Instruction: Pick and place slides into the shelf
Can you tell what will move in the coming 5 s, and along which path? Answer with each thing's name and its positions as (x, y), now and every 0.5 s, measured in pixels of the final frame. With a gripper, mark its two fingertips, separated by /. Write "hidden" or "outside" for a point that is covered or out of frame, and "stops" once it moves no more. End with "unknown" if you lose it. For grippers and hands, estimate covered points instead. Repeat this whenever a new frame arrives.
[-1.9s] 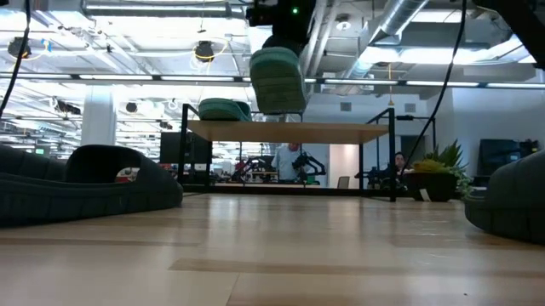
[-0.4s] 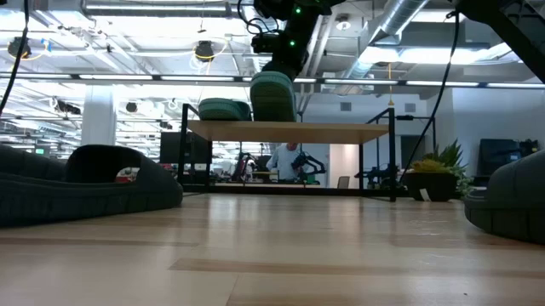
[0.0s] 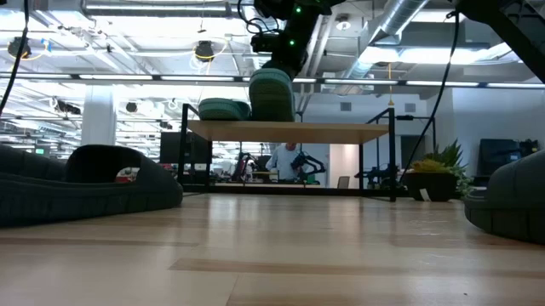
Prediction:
green slide sandal: (272, 97) (273, 98) (274, 100) (274, 106) (271, 105) (268, 110) stops
robot's right gripper: (275, 96)/(275, 96) (275, 99)/(275, 99) (275, 100)/(275, 100) (276, 101)/(277, 100) (272, 106)/(273, 105) (271, 111)/(272, 110) (266, 112)/(269, 108) (264, 112)/(268, 106) (266, 100)/(270, 94) (268, 85)/(270, 79) (300, 31)/(303, 29)

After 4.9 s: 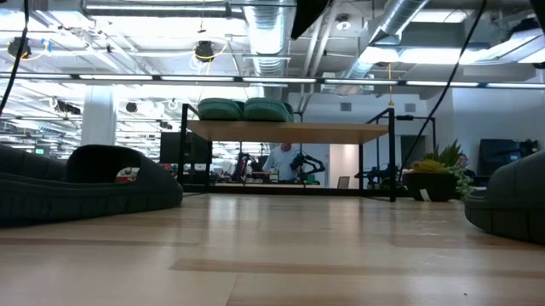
robot's left gripper: outside outside (54, 19)/(26, 1) (17, 61)/outside (1, 125)/outside (6, 135)/outside (17, 142)/outside (6, 155)/outside outside outside (10, 147)/outside
robot's right gripper: (292, 40)/(295, 38) outside outside outside outside outside stops

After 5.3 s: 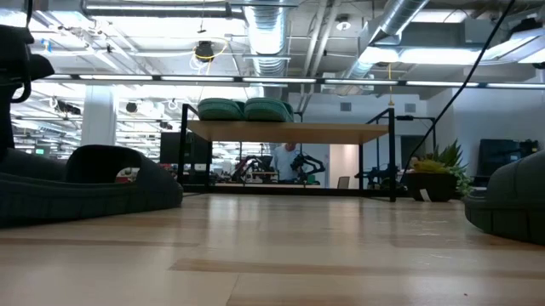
black slide sandal: (17, 175) (18, 168) (21, 161) (22, 164) (23, 170) (24, 174) (25, 177) (25, 177) (25, 177) (31, 172) (41, 116)
robot's left gripper: (9, 152)/outside (12, 142)/(12, 142) (25, 125)/(25, 125) (23, 139)/(23, 139) (44, 141)/(42, 142) (47, 140)/(34, 146) (55, 138)/(41, 145) (61, 148)/(48, 156) (62, 158)/(51, 165) (64, 150)/(64, 150) (79, 108)/(79, 109)

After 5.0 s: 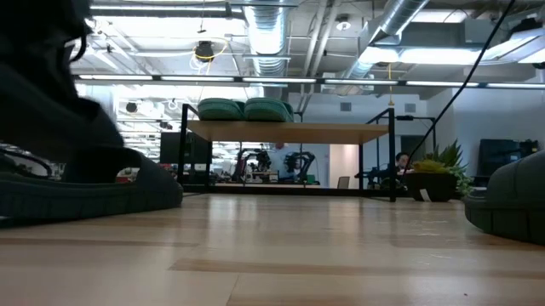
black slide sandal: (41, 116) (99, 75) (180, 87) (197, 120) (204, 148) (211, 176) (201, 179) (170, 178) (185, 176) (193, 177) (194, 181)
black slide sandal: (83, 185) (83, 185) (83, 185) (83, 185) (83, 185) (82, 185) (75, 183) (53, 186) stops
robot's left gripper: (79, 108)/(79, 109) (137, 74)/(137, 74) (202, 81)/(202, 81) (215, 124)/(215, 124) (236, 139)/(236, 139) (218, 166)/(218, 166) (187, 175)/(187, 175) (179, 161)/(179, 161) (198, 160)/(198, 160) (205, 159)/(205, 159) (204, 163)/(203, 165)

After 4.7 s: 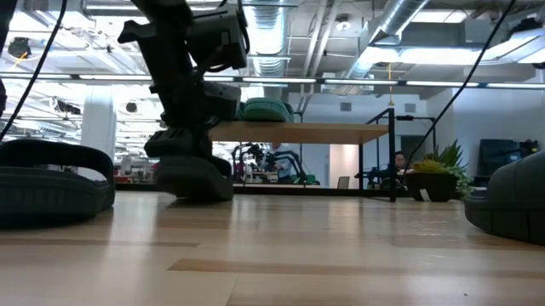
robot's left gripper: (204, 162)/(204, 162) (206, 163)/(205, 166) (205, 167)/(203, 170) (207, 160)/(205, 164) (208, 159)/(204, 166) (206, 158)/(204, 165) (202, 130)/(197, 133) (171, 133)/(158, 133) (162, 157)/(151, 159) (172, 166)/(161, 170) (182, 176)/(174, 181)

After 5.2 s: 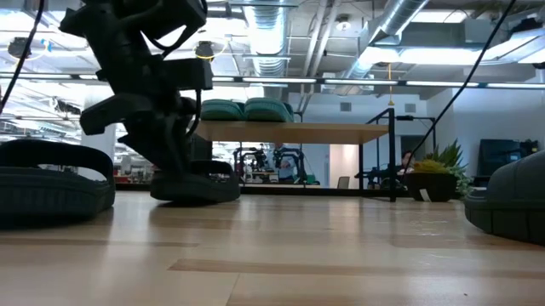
black slide sandal: (195, 184) (202, 184) (209, 183) (212, 184) (212, 184) (216, 182) stops
robot's left gripper: (188, 174)/(182, 178) (197, 173)/(194, 177) (206, 173)/(205, 177) (209, 192)/(209, 197) (210, 189)/(209, 192) (219, 176)/(219, 179) (214, 177)/(214, 182) (214, 176)/(215, 180) (220, 177)/(220, 181) (216, 174)/(215, 180) (214, 172)/(213, 176)

